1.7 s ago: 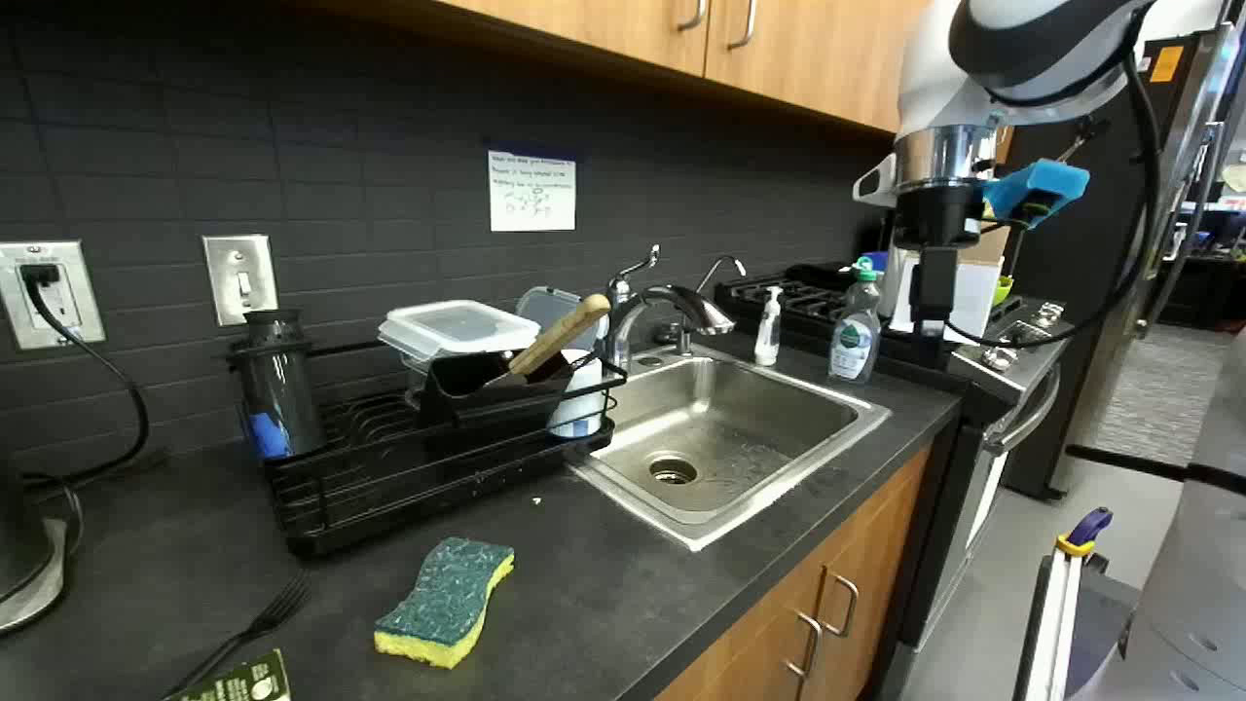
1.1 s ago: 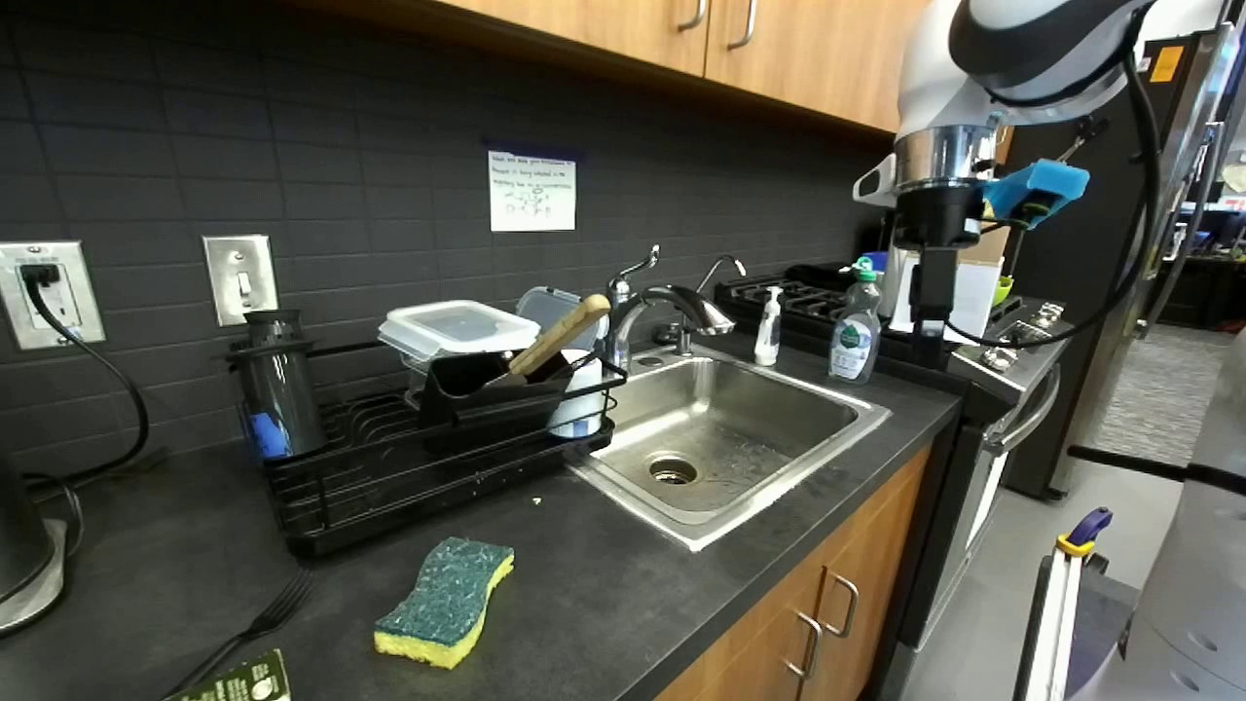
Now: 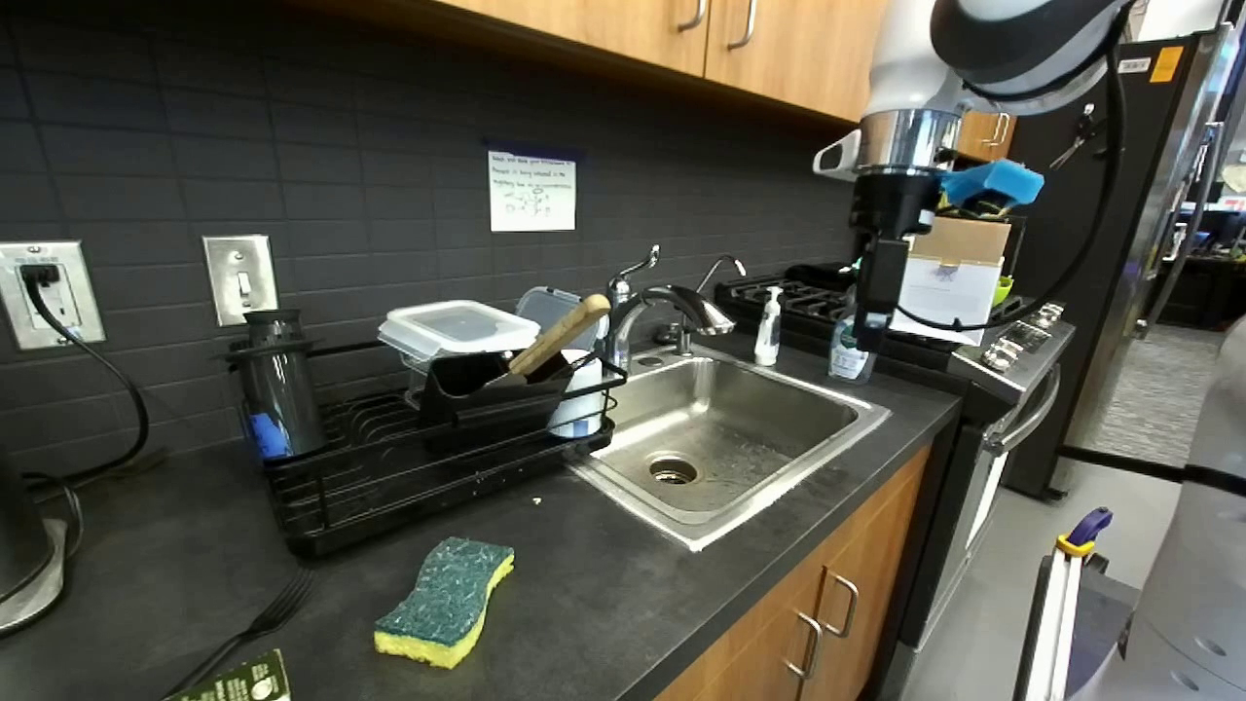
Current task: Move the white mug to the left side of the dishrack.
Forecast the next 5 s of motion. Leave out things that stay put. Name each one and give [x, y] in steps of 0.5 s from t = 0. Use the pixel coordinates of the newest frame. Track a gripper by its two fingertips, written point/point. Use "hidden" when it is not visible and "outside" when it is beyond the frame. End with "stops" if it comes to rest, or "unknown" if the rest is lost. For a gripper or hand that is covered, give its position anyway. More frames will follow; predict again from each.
gripper: [860, 340]/[867, 353] [810, 319]/[818, 335] [774, 275]/[789, 290] [741, 270]/[765, 283] [736, 277]/[762, 290] [736, 277]/[763, 290] [736, 277]/[763, 290] [732, 279]/[759, 293] [706, 290]/[732, 308] [672, 291]/[698, 312] [634, 295]/[661, 319]

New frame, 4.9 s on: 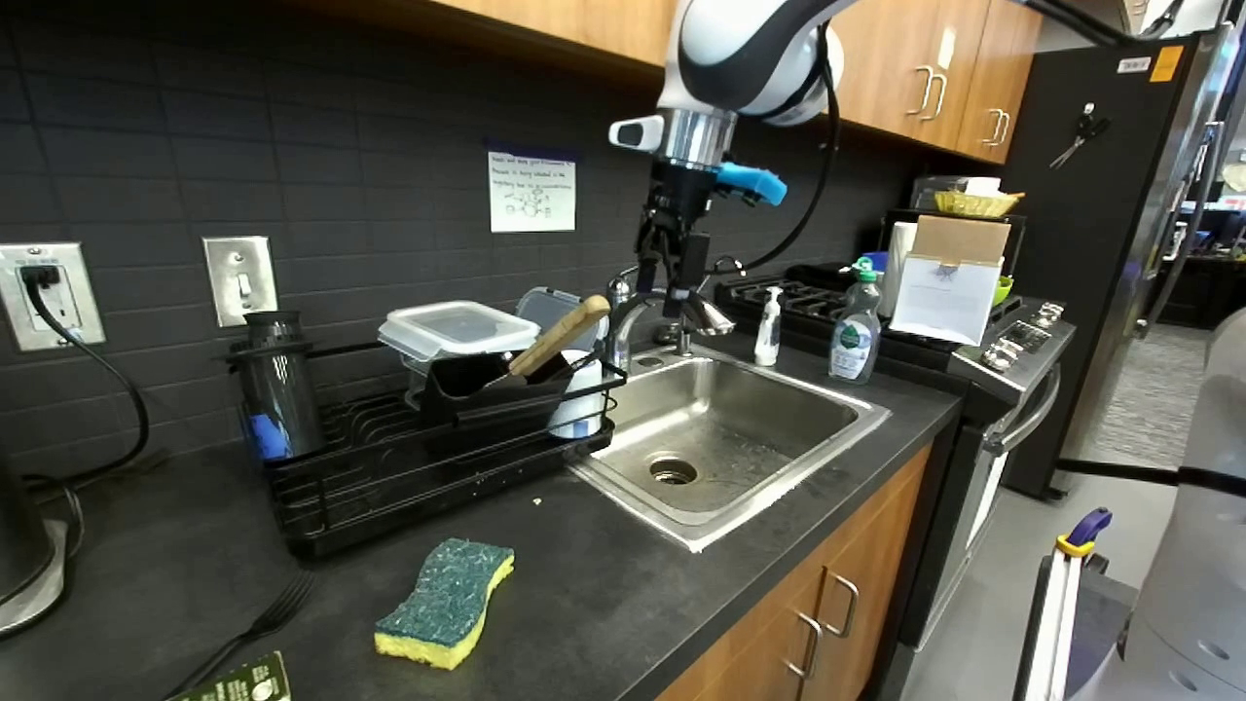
gripper: [644, 293]/[671, 316] [609, 303]/[636, 327] [593, 316]/[621, 339] [574, 333]/[604, 357] [571, 340]/[600, 363] [571, 344]/[601, 367] [568, 348]/[599, 371] [567, 353]/[599, 376] stops

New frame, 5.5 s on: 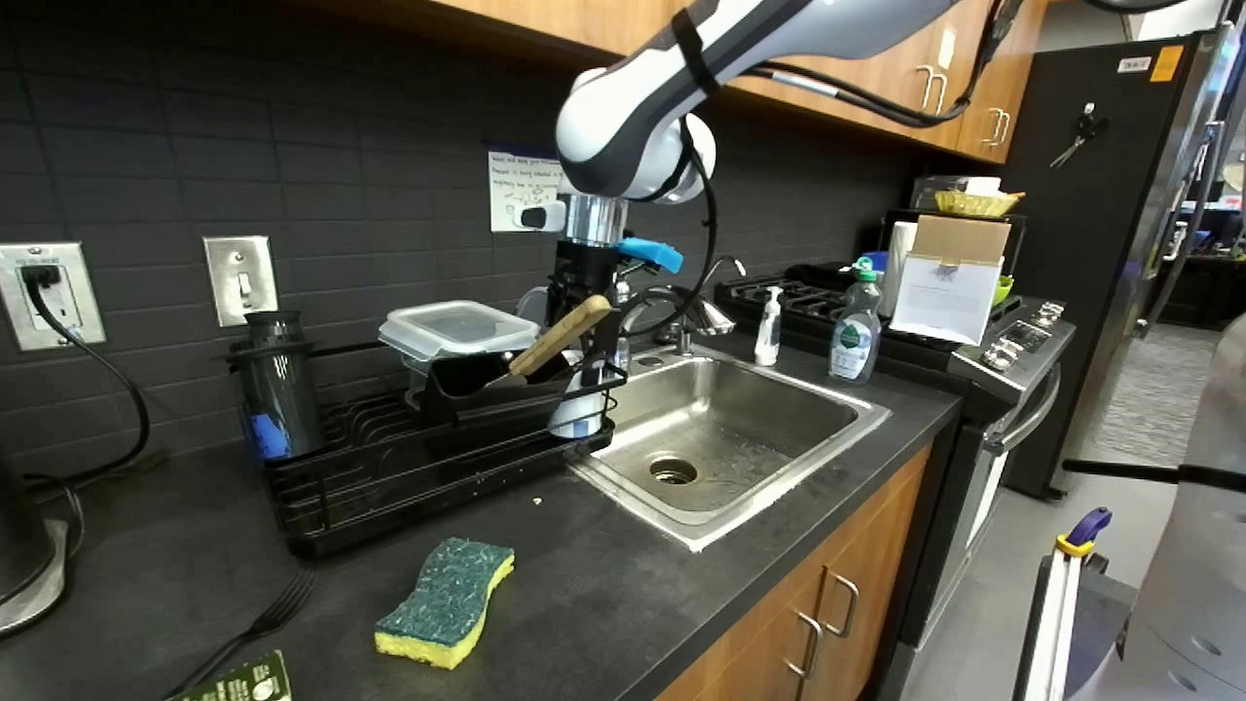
white mug: [574, 395] [574, 395] [574, 395] [573, 393] [571, 388] [566, 383] [565, 380] [563, 369] [561, 359] [561, 353] [562, 347]
gripper: [560, 364]/[589, 384] [560, 369]/[586, 387] [560, 368]/[586, 387] [560, 366]/[586, 384] [556, 360]/[582, 379] [552, 356]/[578, 375] [551, 353]/[578, 373] [549, 342]/[576, 362] [547, 331]/[573, 352] [546, 326]/[572, 348] [548, 319]/[574, 343]

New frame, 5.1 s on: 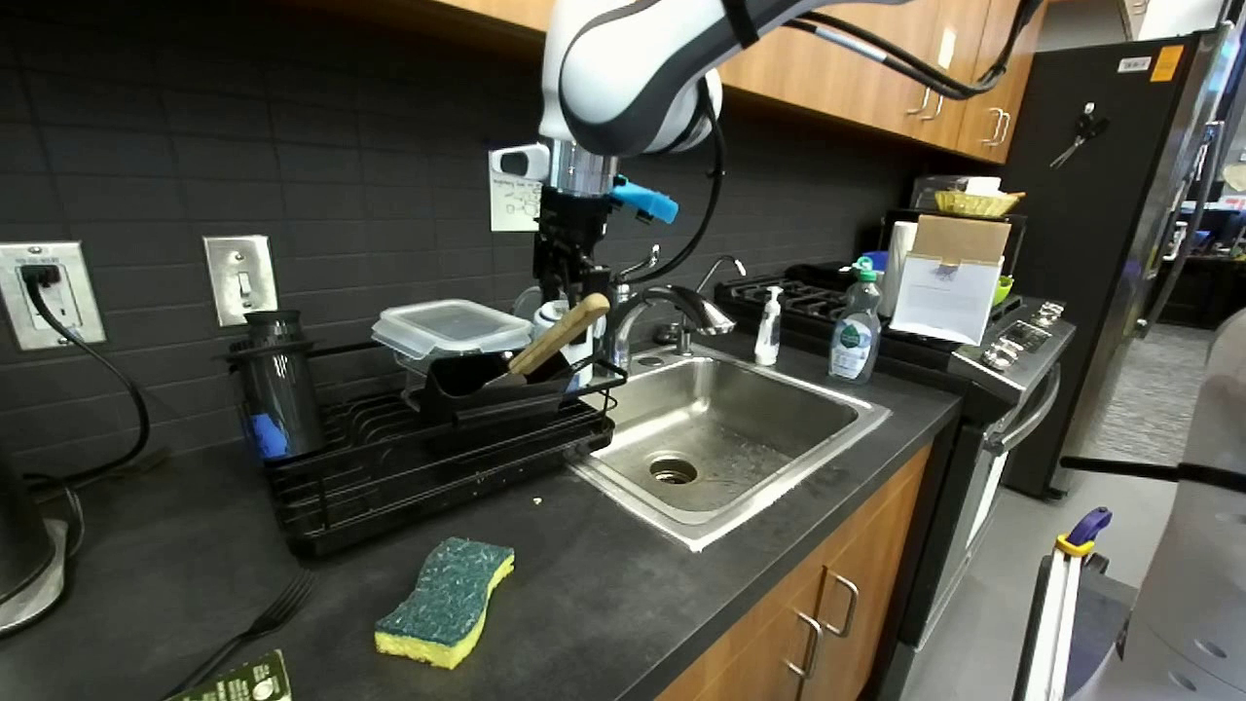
white mug: [563, 345] [563, 331] [560, 319] [554, 309] [543, 298] [534, 292] [524, 287] [509, 279] [494, 271] [479, 266] [458, 266]
gripper: [550, 318]/[575, 341] [551, 307]/[577, 332] [549, 292]/[574, 318] [540, 280]/[566, 307] [531, 268]/[557, 296] [522, 261]/[549, 291] [514, 254]/[541, 285] [498, 246]/[525, 279] [482, 237]/[509, 273] [469, 231]/[496, 268] [449, 230]/[476, 268]

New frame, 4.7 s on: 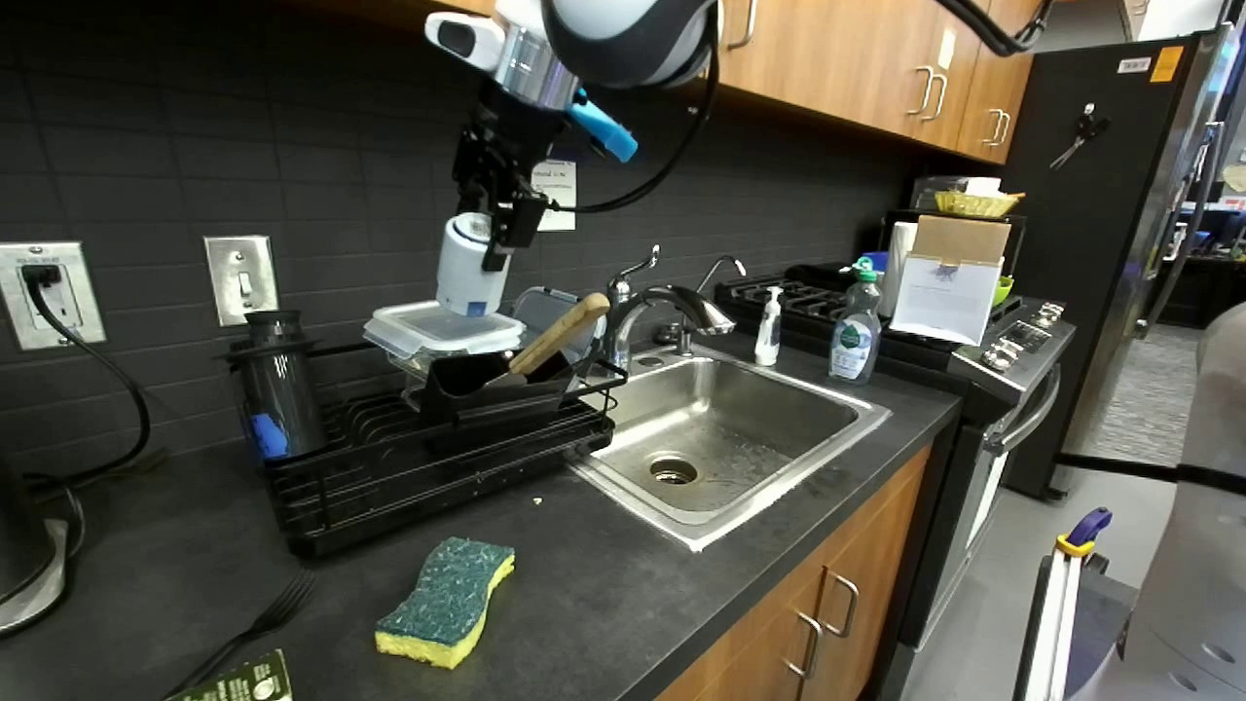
white mug: [473, 265] [450, 267] [427, 271] [403, 280] [383, 289] [371, 296] [362, 312] [362, 344] [361, 362] [366, 376] [369, 387]
gripper: [463, 230]/[490, 267] [441, 231]/[469, 270] [418, 233]/[445, 272] [393, 240]/[422, 280] [370, 246]/[400, 287] [350, 250]/[382, 292] [355, 270]/[386, 311] [354, 304]/[384, 343] [349, 321]/[379, 360] [353, 337]/[386, 374] [357, 348]/[391, 383]

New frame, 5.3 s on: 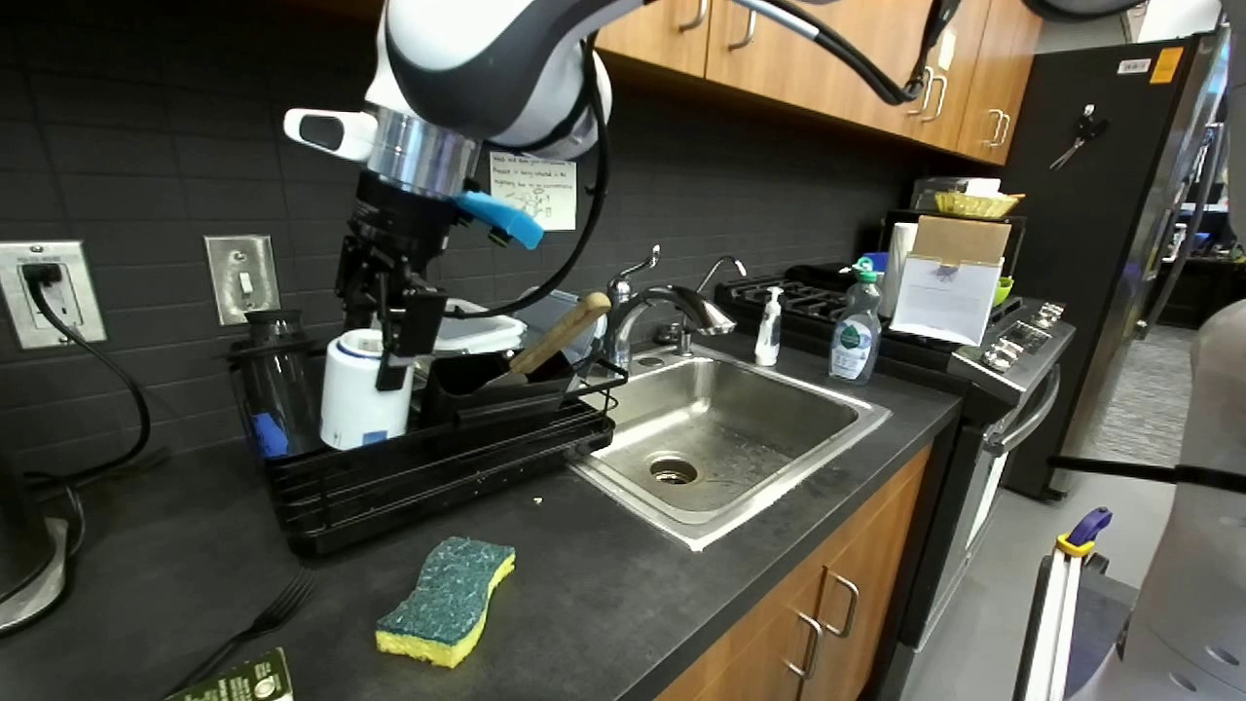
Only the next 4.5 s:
white mug: [366, 391] [361, 399] [362, 409] [368, 417] [372, 419] [367, 421] [352, 421] [352, 422] [313, 444] [313, 451]
gripper: [354, 352]/[388, 386] [345, 358]/[381, 392] [347, 370]/[382, 403] [353, 380]/[390, 413] [355, 383]/[395, 414] [347, 384]/[389, 415] [331, 385]/[375, 415] [330, 386]/[375, 416] [323, 370]/[378, 406] [315, 355]/[369, 391]

